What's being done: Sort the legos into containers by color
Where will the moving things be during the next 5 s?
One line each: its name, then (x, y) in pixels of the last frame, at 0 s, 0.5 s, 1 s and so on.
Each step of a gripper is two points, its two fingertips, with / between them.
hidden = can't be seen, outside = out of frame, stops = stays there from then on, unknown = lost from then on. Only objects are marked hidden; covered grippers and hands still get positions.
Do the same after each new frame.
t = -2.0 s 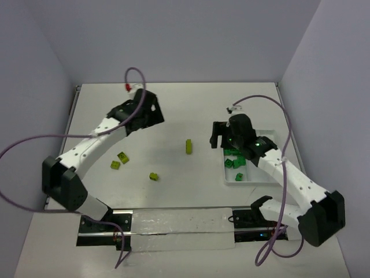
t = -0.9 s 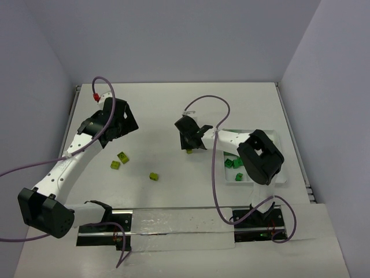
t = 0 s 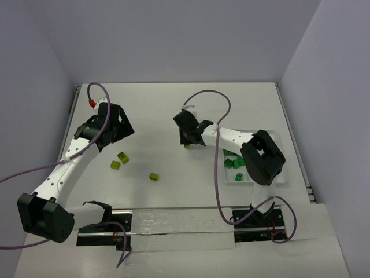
long lime green brick: (187, 142) (201, 120) (234, 134) hidden (270, 151) (269, 156) (269, 156) (269, 156) (269, 156) hidden hidden
robot's left gripper: (111, 139)/(129, 130) (115, 144)/(132, 136) (118, 143)/(135, 135) (118, 142)/(135, 135) (122, 143)/(138, 135) (119, 141)/(135, 133) (113, 140)/(129, 129) (109, 139)/(125, 128) stops
robot's right gripper: (184, 140)/(188, 140) (199, 118)/(203, 118) (234, 130)/(238, 132) (273, 137)/(276, 140) (272, 146)/(276, 150) (257, 130)/(270, 140) (167, 165)/(180, 155) (152, 177)/(161, 167) (154, 174)/(156, 172) (201, 141)/(205, 140) (267, 145)/(270, 148)

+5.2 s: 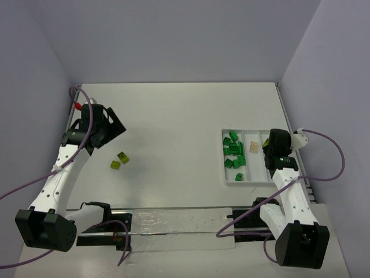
rectangular lime green brick: (123, 158) (123, 158) (123, 158) (123, 158) (123, 158) (126, 157) (129, 157) (151, 151) (173, 148) (180, 149) hidden
robot's left gripper: (108, 139)/(124, 128) (108, 139)/(124, 129) (109, 140)/(125, 129) (115, 151)/(130, 142) (114, 155)/(129, 144) (113, 155)/(127, 146) (122, 157)/(131, 152) (146, 152)/(152, 151) (175, 148)/(181, 147) (161, 138)/(177, 135) (114, 134)/(129, 125)
robot's right gripper: (271, 148)/(274, 151) (272, 154)/(276, 161) (269, 146)/(278, 158) (225, 125)/(240, 130) (223, 127)/(239, 131) (223, 128)/(239, 132) (223, 128)/(239, 133) (226, 130)/(242, 135) (231, 134)/(247, 139) (215, 141)/(232, 144) (175, 148)/(190, 148)

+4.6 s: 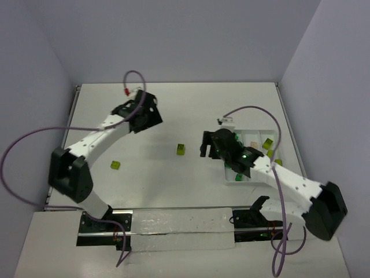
rectangular lime green brick: (180, 149) hidden hidden hidden hidden hidden hidden (268, 140) stops
robot's left gripper: (142, 128)/(158, 121) (113, 135)/(129, 126) (113, 137)/(129, 128) (113, 137)/(129, 128) (115, 137)/(130, 129) (116, 137)/(132, 129) (116, 135)/(132, 126) (114, 135)/(130, 126) (108, 145)/(124, 135) (107, 166)/(122, 153) (112, 167)/(126, 155)
robot's right gripper: (201, 147)/(218, 148) (173, 150)/(188, 150) (173, 149)/(182, 149) (195, 137)/(201, 138) (266, 144)/(271, 149) (268, 141)/(273, 146) (264, 132)/(274, 142) (267, 122)/(277, 133) (264, 127)/(274, 137) stops

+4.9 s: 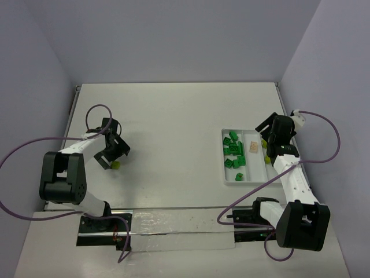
square lime green brick: (115, 165) (122, 160) (125, 157) (127, 155) (129, 154) (130, 153) (131, 153) (135, 153) (162, 147) (177, 147) (179, 149)
robot's left gripper: (111, 167)/(126, 155) (125, 163)/(142, 154) (124, 160)/(138, 152) (123, 159)/(133, 153) (124, 155)/(135, 148) (126, 154)/(138, 145) (127, 156)/(137, 147) (130, 153)/(134, 149) (161, 141)/(166, 139) (171, 150)/(186, 145) (142, 127)/(159, 117)
robot's right gripper: (262, 125)/(273, 136) (262, 125)/(273, 136) (262, 126)/(273, 136) (262, 126)/(273, 136) (262, 126)/(273, 137) (262, 127)/(273, 137) (262, 127)/(274, 137) (262, 127)/(274, 137) (257, 126)/(270, 136) (237, 132)/(251, 139) (199, 149)/(213, 150)

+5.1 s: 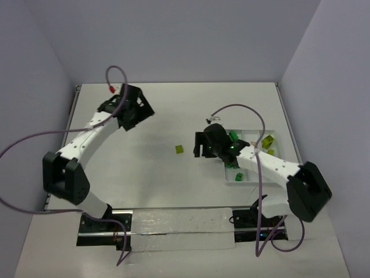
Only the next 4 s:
square lime green brick: (179, 149) hidden hidden hidden hidden hidden hidden (271, 170) (271, 170)
robot's left gripper: (136, 125)/(153, 115) (122, 134)/(139, 123) (122, 135)/(138, 124) (121, 136)/(137, 125) (122, 136)/(138, 125) (126, 137)/(143, 127) (126, 138)/(144, 130) (122, 135)/(141, 127) (118, 120)/(137, 112)
robot's right gripper: (195, 150)/(209, 150) (169, 150)/(184, 148) (173, 148)/(182, 146) (177, 149)/(182, 148) (215, 122)/(222, 123) (274, 145)/(278, 150) (275, 159)/(279, 165) (275, 162)/(282, 175) (274, 128)/(287, 144)

